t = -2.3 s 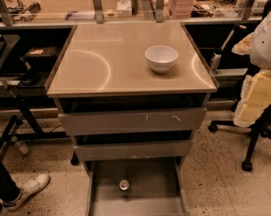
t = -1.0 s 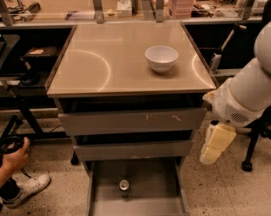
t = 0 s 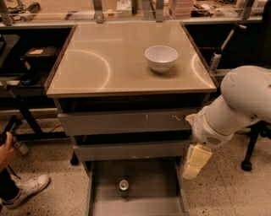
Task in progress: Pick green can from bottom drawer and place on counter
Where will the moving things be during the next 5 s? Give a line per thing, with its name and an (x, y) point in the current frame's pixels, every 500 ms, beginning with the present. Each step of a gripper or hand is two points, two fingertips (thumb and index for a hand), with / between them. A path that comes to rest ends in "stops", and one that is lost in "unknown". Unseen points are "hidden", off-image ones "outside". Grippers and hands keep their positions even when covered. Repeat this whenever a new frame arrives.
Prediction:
robot gripper: (187, 177)/(186, 118) (169, 186)/(171, 133) (163, 189)/(166, 138) (155, 191)/(158, 144) (150, 194)/(155, 149) (148, 197)/(153, 154) (144, 200)/(151, 161) (140, 203)/(147, 166) (136, 206)/(143, 170) (130, 207)/(138, 174) (128, 205)/(135, 174)
human hand: (8, 132)/(15, 138) outside (13, 143)/(7, 145) (26, 144)/(19, 147) (25, 142)/(18, 145) (16, 138)/(12, 143) (18, 137)/(3, 145) (16, 133)/(3, 141) (15, 129)/(2, 138) (12, 133)/(5, 139) (19, 132)/(5, 141)

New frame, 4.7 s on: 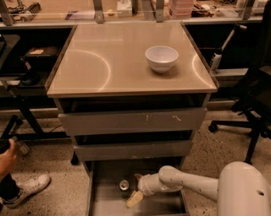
robot gripper: (128, 206)/(135, 175) (127, 205)/(135, 174) (124, 203)/(135, 173) (123, 203)/(134, 173) (122, 204)/(133, 174) (121, 205)/(132, 175) (121, 205)/(132, 176) (118, 204)/(128, 175) (116, 200)/(124, 176) (116, 195)/(121, 180) (117, 194)/(121, 181)
human hand: (11, 139)/(8, 143) (19, 132)/(6, 141) (21, 132)/(7, 141) (19, 134)/(5, 142) (17, 135)/(3, 143) (14, 134)/(5, 142) (9, 129)/(14, 138) (9, 130)/(13, 140) (3, 131)/(8, 143) (1, 132)/(4, 143) outside

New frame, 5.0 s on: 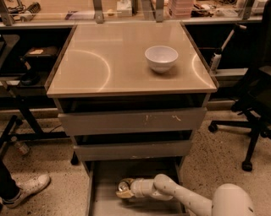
green can: (124, 191) (123, 190) (120, 188) (116, 186) (114, 185) (109, 181) (98, 173) (97, 170) (95, 162) (94, 154) (94, 151)
robot gripper: (117, 194)/(121, 181) (115, 193)/(120, 180) (111, 190)/(116, 177) (107, 188)/(113, 174) (104, 187)/(111, 173) (99, 184)/(106, 168) (88, 176)/(95, 159) (86, 174)/(93, 157) (82, 165)/(91, 147) (79, 156)/(89, 138) (80, 154)/(89, 136)

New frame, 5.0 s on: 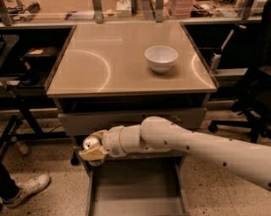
green can: (94, 151) (93, 137) (93, 119) (94, 104) (96, 89) (96, 70) (94, 56) (91, 53) (89, 57) (88, 62) (87, 64)
robot gripper: (80, 154)/(89, 136) (77, 139)/(88, 120) (75, 121)/(87, 101) (77, 105)/(90, 85) (80, 89)/(92, 70) (80, 67)/(93, 50) (79, 51)/(92, 37) (77, 47)/(89, 35) (76, 51)/(87, 39) (76, 57)/(86, 45) (75, 59)/(85, 46)

